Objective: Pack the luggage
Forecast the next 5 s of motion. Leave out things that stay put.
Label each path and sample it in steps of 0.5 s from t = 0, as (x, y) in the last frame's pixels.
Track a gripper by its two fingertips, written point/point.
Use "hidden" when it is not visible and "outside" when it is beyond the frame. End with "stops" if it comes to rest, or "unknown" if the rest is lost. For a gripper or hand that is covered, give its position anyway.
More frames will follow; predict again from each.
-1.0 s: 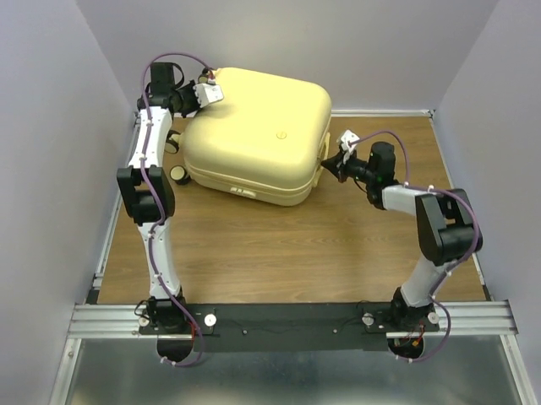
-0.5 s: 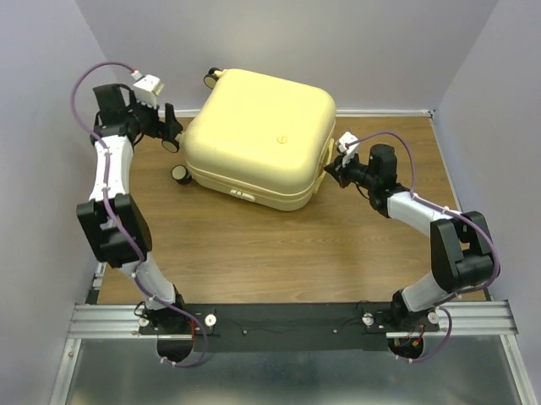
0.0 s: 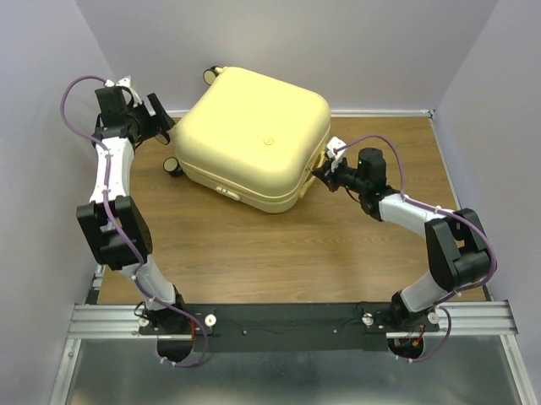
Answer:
pale yellow hard-shell suitcase: (252, 140) (252, 140) (252, 140) (252, 140) (249, 138) (248, 137) (249, 140) (245, 155) (236, 171) (236, 171) (248, 171)
robot's left gripper: (151, 130)/(174, 121) (162, 134)/(178, 117) (169, 132)/(177, 120) (165, 133)/(175, 121) (165, 129)/(175, 118) (168, 125)/(181, 116) (169, 117)/(184, 110) (202, 96)/(221, 93) (199, 91)/(220, 93) (118, 152)/(139, 163) (151, 155)/(161, 173)
robot's right gripper: (312, 171)/(312, 171) (312, 171)/(312, 171) (312, 171)/(312, 171) (330, 154)/(330, 154) (337, 126)/(337, 126) (322, 116)/(322, 116) (315, 131)/(324, 117) (320, 169)/(330, 147) (322, 177)/(334, 151) (329, 168)/(346, 151) (342, 175)/(362, 168)

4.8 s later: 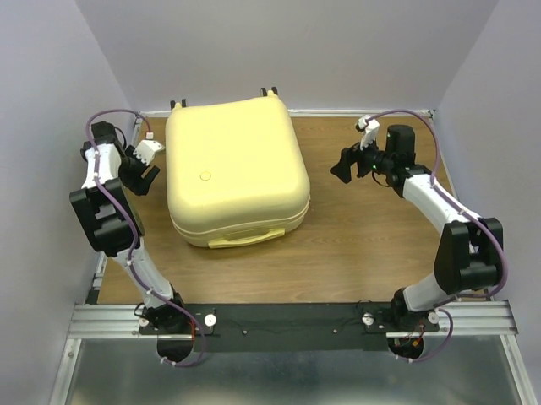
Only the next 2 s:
pale yellow hard-shell suitcase: (236, 171) (261, 170) (287, 170) stops
robot's left gripper: (134, 178)/(148, 192) (195, 139)/(199, 159) (213, 155)/(218, 175) (152, 116)/(173, 129) (134, 129)/(164, 141)
robot's right gripper: (332, 169)/(350, 157) (346, 176)/(366, 171) (347, 169)/(367, 165) (374, 150)/(399, 147) (390, 144)/(417, 145)

